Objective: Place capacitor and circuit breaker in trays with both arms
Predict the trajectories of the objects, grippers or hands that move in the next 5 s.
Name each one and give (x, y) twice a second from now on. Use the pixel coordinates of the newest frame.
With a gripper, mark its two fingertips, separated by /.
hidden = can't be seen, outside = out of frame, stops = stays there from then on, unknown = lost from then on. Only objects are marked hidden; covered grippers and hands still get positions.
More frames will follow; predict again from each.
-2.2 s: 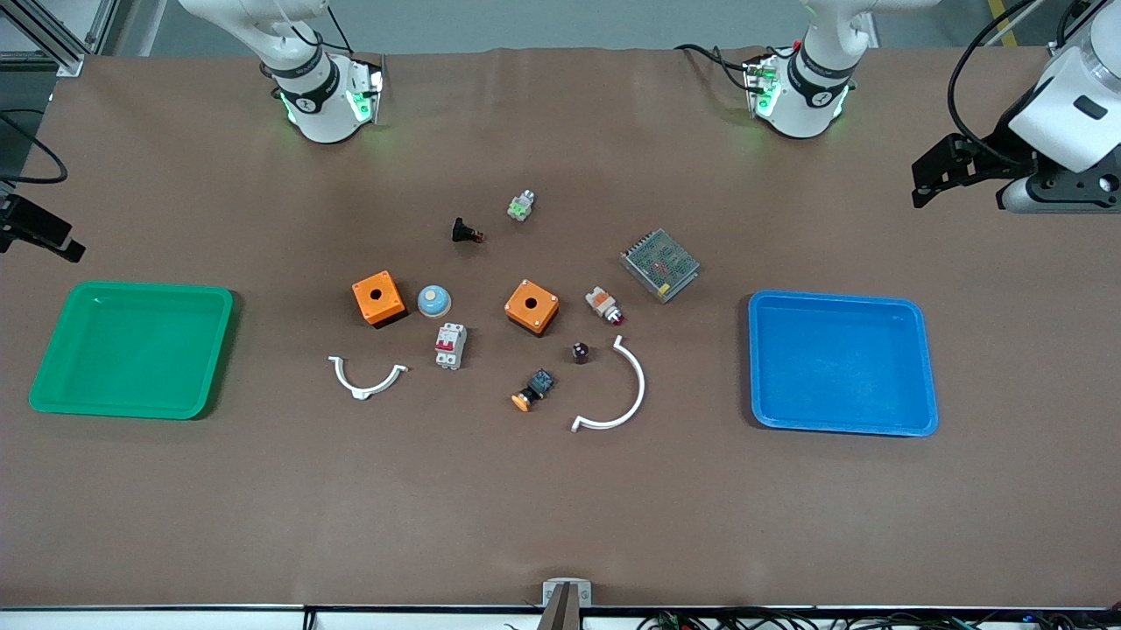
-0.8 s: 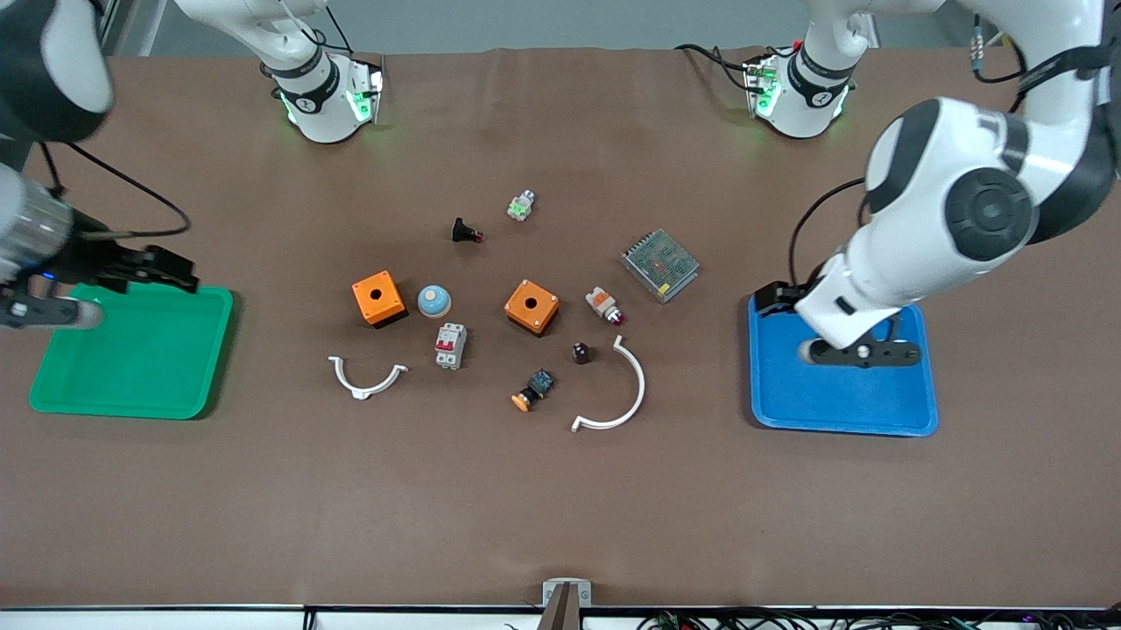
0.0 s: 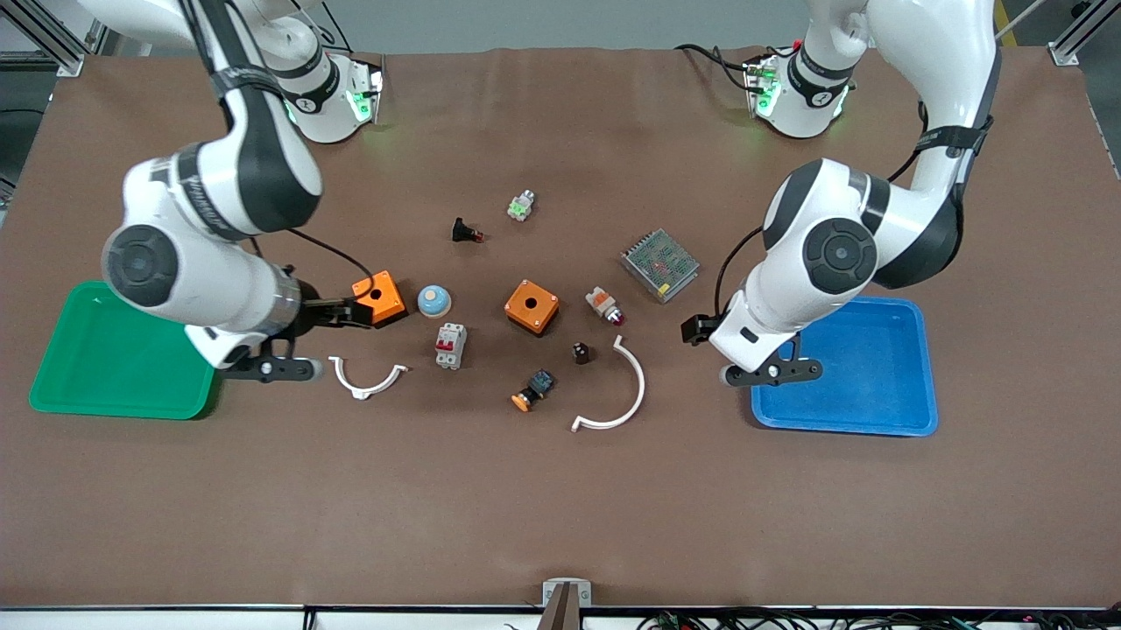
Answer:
white and red circuit breaker: (450, 345) (450, 345) (450, 345) (450, 345) (450, 345) (450, 345) (450, 345) (449, 345) (408, 334) (267, 311) (116, 290)
small black capacitor: (580, 352) (580, 352) (580, 352) (580, 352) (580, 352) hidden hidden hidden hidden hidden (790, 404)
robot's left gripper: (694, 341)/(749, 336) (655, 345)/(706, 335) (621, 351)/(667, 337) (597, 348)/(641, 332) (575, 348)/(618, 331) (568, 350)/(599, 339) (574, 349)/(589, 343) (576, 356)/(592, 350) (636, 381)/(653, 372) (732, 391)/(748, 378) (793, 394)/(807, 380)
robot's right gripper: (313, 321)/(368, 321) (379, 326)/(431, 333) (418, 332)/(466, 341) (419, 338)/(465, 347) (422, 338)/(468, 345) (424, 340)/(469, 347) (431, 341)/(465, 346) (438, 342)/(457, 345) (400, 328)/(421, 332) (230, 299)/(253, 301) (93, 288)/(114, 291)

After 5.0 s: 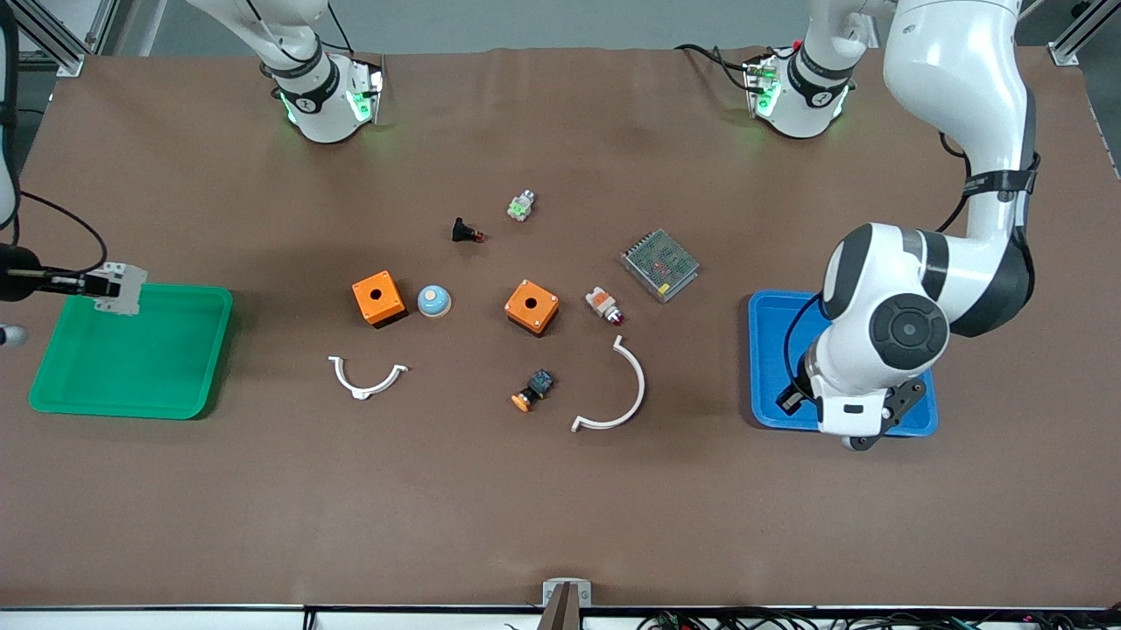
white and red circuit breaker: (119, 289) (94, 310) (106, 331) (123, 342) (131, 346) stops
small black capacitor: (788, 404) (806, 393) (821, 384) (827, 382) (824, 375) stops
robot's left gripper: (790, 394)/(805, 380) (807, 378)/(821, 365) (822, 367)/(835, 354) (826, 368)/(839, 357) (816, 379)/(844, 355) (856, 392)/(899, 358) (903, 327)/(965, 305) (950, 310)/(1019, 294) (987, 265)/(1062, 253) (988, 226)/(1064, 219) (942, 183)/(1016, 181)
robot's right gripper: (97, 287)/(119, 290) (60, 306)/(81, 310) (87, 331)/(107, 334) (100, 341)/(119, 344) (112, 345)/(131, 347) (97, 345)/(136, 347) (64, 307)/(116, 313) (90, 249)/(151, 259) (55, 223)/(120, 234) (21, 219)/(89, 231) (9, 219)/(77, 233)

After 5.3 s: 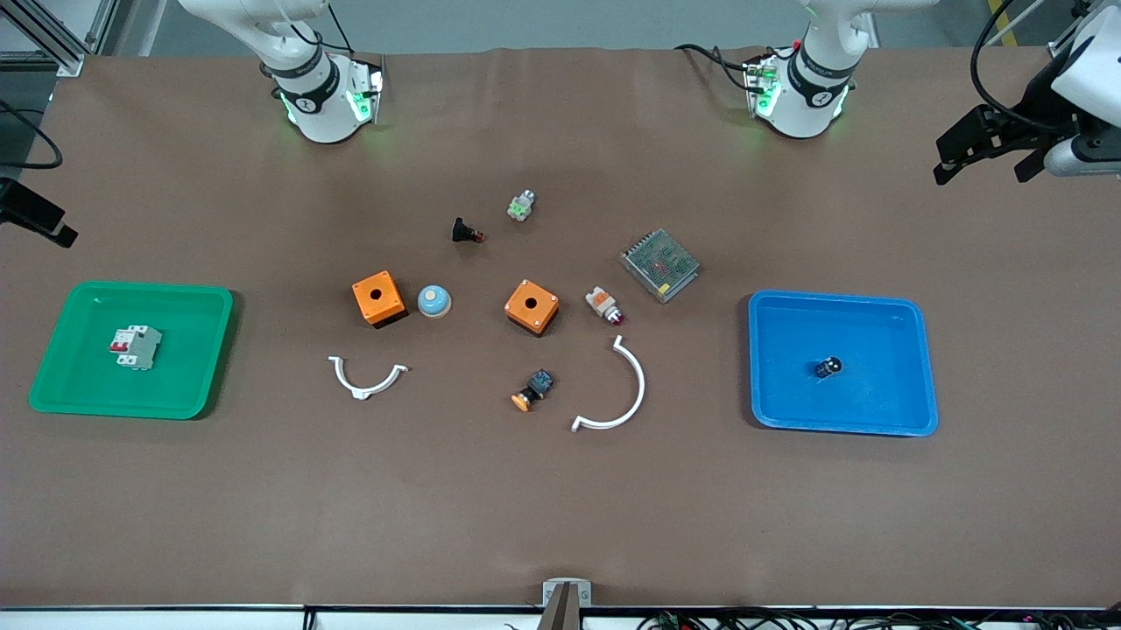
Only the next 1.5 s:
robot's left gripper: (938, 180)/(1013, 177) (920, 182)/(998, 180) (908, 209)/(983, 208) (913, 208)/(989, 208)

